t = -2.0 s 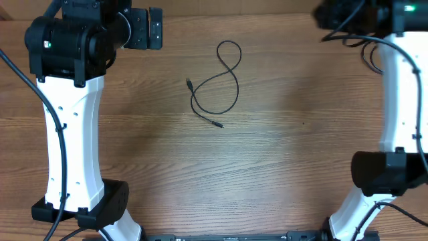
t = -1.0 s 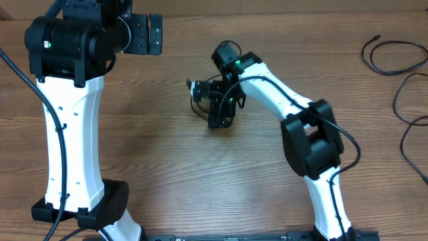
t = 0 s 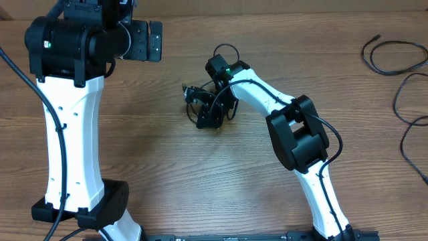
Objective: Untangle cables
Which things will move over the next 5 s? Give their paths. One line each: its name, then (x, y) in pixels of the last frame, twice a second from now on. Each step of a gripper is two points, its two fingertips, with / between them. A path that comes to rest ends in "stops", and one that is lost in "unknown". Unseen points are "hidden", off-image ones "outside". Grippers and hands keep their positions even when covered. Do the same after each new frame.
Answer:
thin black cable: (213, 89) (213, 88) (274, 68) hidden hidden hidden hidden hidden (421, 150) (418, 141) (418, 139)
robot's left gripper: (110, 36)/(156, 40) (110, 35)/(156, 39) (110, 31)/(156, 35) (110, 30)/(156, 33) (111, 29)/(157, 33) (116, 35)/(160, 39) (117, 35)/(160, 40) (117, 39)/(160, 43) (117, 39)/(159, 43) (118, 38)/(159, 42) (121, 39)/(161, 43)
robot's right gripper: (200, 126)/(200, 126) (205, 85)/(205, 85) (338, 9)/(338, 9) outside outside outside outside outside outside outside outside

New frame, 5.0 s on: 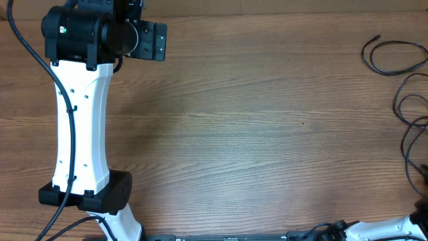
robot's left gripper: (121, 39)/(161, 43) (122, 31)/(165, 38) (121, 16)/(165, 23) outside outside outside outside stops
robot's right gripper: outside outside outside (404, 8)/outside (302, 61)/(333, 33) (326, 152)/(387, 119) outside (380, 103)/(427, 109) (338, 120)/(378, 123) (332, 129)/(369, 134) (322, 146)/(356, 153)

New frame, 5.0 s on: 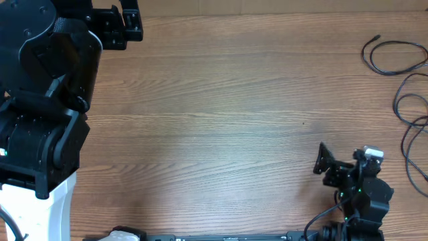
robot's left gripper: outside outside outside/(142, 0) (119, 32)/(165, 35) (130, 123)/(164, 122) (122, 140)/(156, 139) (110, 142)/(147, 140) stops
robot's right gripper: (322, 146)/(356, 153) (318, 155)/(351, 163) stops

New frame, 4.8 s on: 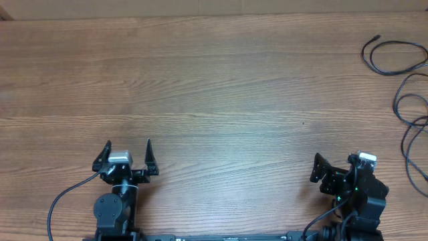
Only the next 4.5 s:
robot's right gripper: (318, 155)/(351, 163) (318, 155)/(351, 163) (317, 157)/(350, 164) (322, 126)/(360, 123) (311, 133)/(347, 129) (309, 135)/(344, 132) stops

